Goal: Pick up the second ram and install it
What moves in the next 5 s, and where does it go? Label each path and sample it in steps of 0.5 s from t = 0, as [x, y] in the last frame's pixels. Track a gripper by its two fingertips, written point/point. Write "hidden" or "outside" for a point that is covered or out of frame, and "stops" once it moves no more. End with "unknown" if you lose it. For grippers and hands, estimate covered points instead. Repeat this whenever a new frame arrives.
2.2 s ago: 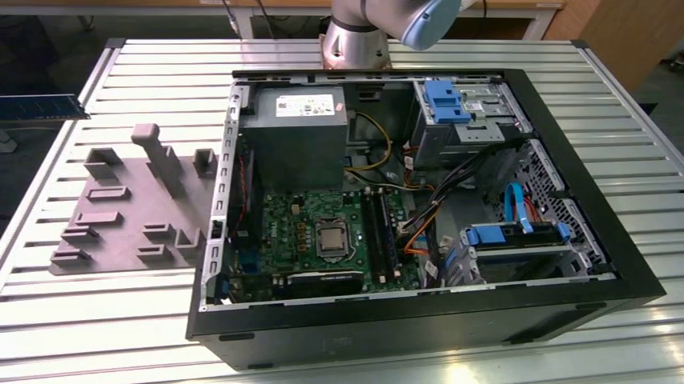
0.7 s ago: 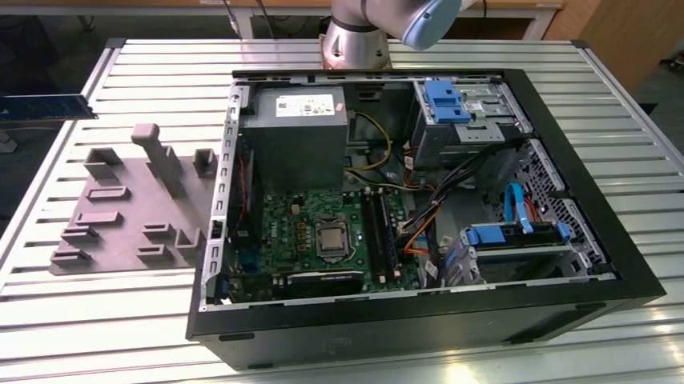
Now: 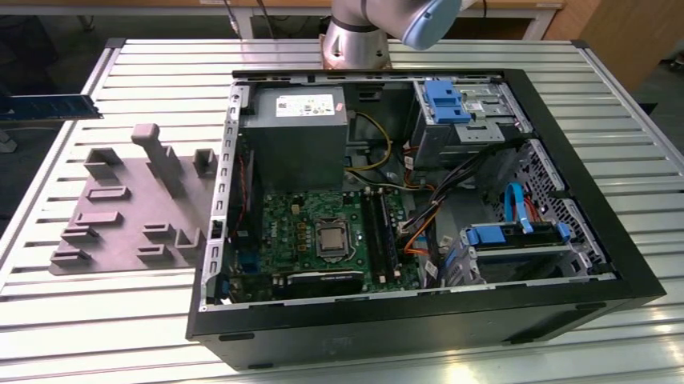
dark blue RAM stick: [15, 108] [30, 108] [43, 108] [55, 108] [67, 108] [76, 108] [84, 108] [91, 108] [100, 108] [110, 107] [121, 107]
gripper: [5, 112]/[3, 114] [19, 111]/[17, 114] [35, 111]/[33, 114] [48, 111]/[46, 113] [59, 110]/[58, 113] [67, 110]/[66, 113] [74, 110]/[73, 113] [82, 110]/[81, 113] [90, 110]/[89, 113] [103, 110]/[102, 113] [113, 110]/[112, 113]

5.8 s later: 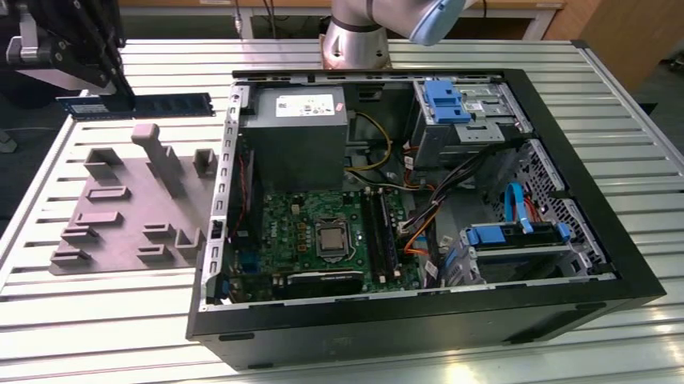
dark blue RAM stick: [137, 107] [149, 107] [162, 107] [174, 106] [186, 106] [197, 105] [209, 105] [222, 105] [233, 105] [242, 105] [248, 105]
gripper: [127, 110]/[126, 113] [141, 110]/[140, 112] [152, 109]/[151, 112] [164, 109]/[163, 112] [175, 109]/[174, 112] [186, 109]/[186, 112] [198, 109]/[198, 111] [209, 109]/[209, 111] [220, 108]/[220, 111] [230, 108]/[230, 111] [241, 108]/[240, 111]

